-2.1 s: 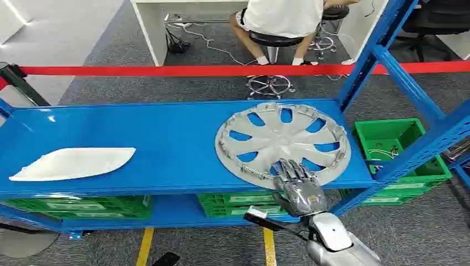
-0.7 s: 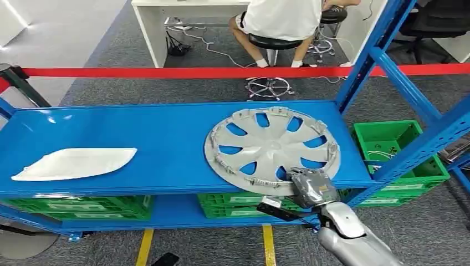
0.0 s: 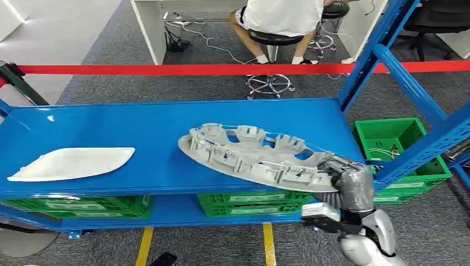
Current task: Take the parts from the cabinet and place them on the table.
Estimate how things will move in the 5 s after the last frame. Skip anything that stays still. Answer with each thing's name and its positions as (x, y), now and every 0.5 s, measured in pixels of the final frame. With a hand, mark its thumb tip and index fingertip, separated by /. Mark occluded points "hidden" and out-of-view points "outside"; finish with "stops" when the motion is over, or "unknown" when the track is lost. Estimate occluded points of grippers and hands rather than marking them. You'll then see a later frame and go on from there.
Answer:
silver wheel cover: (263, 158) (257, 154) (266, 154) (268, 171) (246, 229) (244, 234) (246, 239) (249, 244) (262, 242) (275, 239) (279, 239)
right robot hand: (316, 191)/(319, 167) (316, 185)/(336, 165) (332, 190)/(354, 168) (349, 212)/(367, 179) (347, 218)/(344, 201) (347, 220)/(345, 203) (342, 220)/(341, 203) (343, 224)/(344, 205) (355, 227)/(358, 207) (367, 229)/(372, 210) (368, 231)/(375, 212)

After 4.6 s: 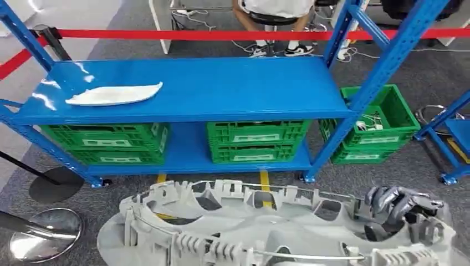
silver wheel cover: (278, 239) (280, 239) (282, 239) (283, 239) (286, 239) (285, 240) (287, 241) (286, 241) (278, 242) (260, 245) (258, 245)
right robot hand: (369, 230)/(375, 211) (368, 231)/(375, 213) (367, 232)/(376, 215) (369, 233)/(379, 217) (374, 233)/(384, 217) (376, 232)/(386, 215) (380, 234)/(390, 216) (377, 234)/(386, 216) (365, 234)/(374, 217) (343, 238)/(352, 223) (345, 243)/(352, 231)

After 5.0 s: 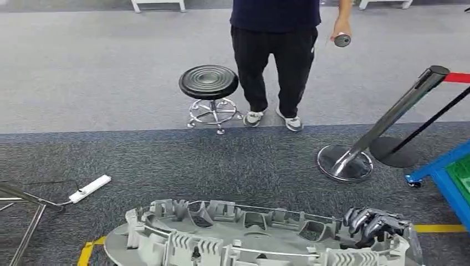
silver wheel cover: (258, 245) (258, 238) (262, 232) (255, 236) (255, 238) (258, 241) (260, 241) (264, 238) (271, 236) (275, 238) (274, 238)
right robot hand: (345, 243)/(352, 231) (345, 242)/(354, 230) (347, 228)/(356, 214) (344, 227)/(352, 210) (344, 229)/(353, 212) (347, 230)/(358, 213) (350, 229)/(360, 211) (352, 226)/(363, 208) (358, 225)/(368, 207) stops

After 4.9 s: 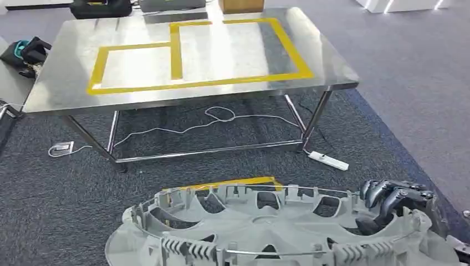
silver wheel cover: (274, 238) (277, 239) (279, 240) (277, 239) (274, 238) (284, 233) (356, 195) (409, 180) (434, 180) (453, 166) (458, 148)

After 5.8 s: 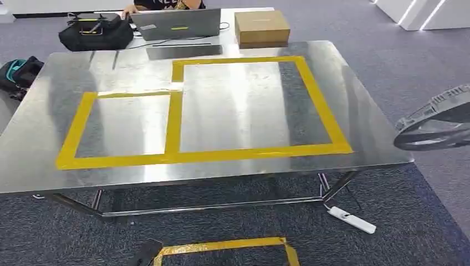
silver wheel cover: (466, 120) (469, 126) (453, 131) (437, 132) (395, 124) (378, 132) (354, 122) (323, 129) (322, 145) (346, 149) (367, 139)
right robot hand: outside outside outside outside (379, 93)/(377, 71) (359, 99)/(352, 77) (363, 86)/(365, 62) (310, 98)/(299, 76) (280, 122)/(266, 102) (299, 121)/(287, 103) (327, 104)/(319, 84)

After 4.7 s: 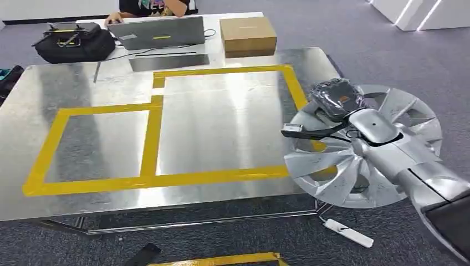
silver wheel cover: (363, 146) (369, 134) (322, 85) (324, 90) (320, 111) (335, 131) (359, 147) (357, 143) (336, 134) (313, 133) (299, 133)
right robot hand: (319, 115)/(311, 96) (333, 98)/(324, 76) (349, 68)/(343, 40) (351, 58)/(340, 30) (318, 82)/(306, 59) (315, 101)/(306, 80) (335, 108)/(330, 87) (339, 101)/(336, 79) (324, 91)/(319, 71) (303, 92)/(294, 72) (290, 93)/(279, 73)

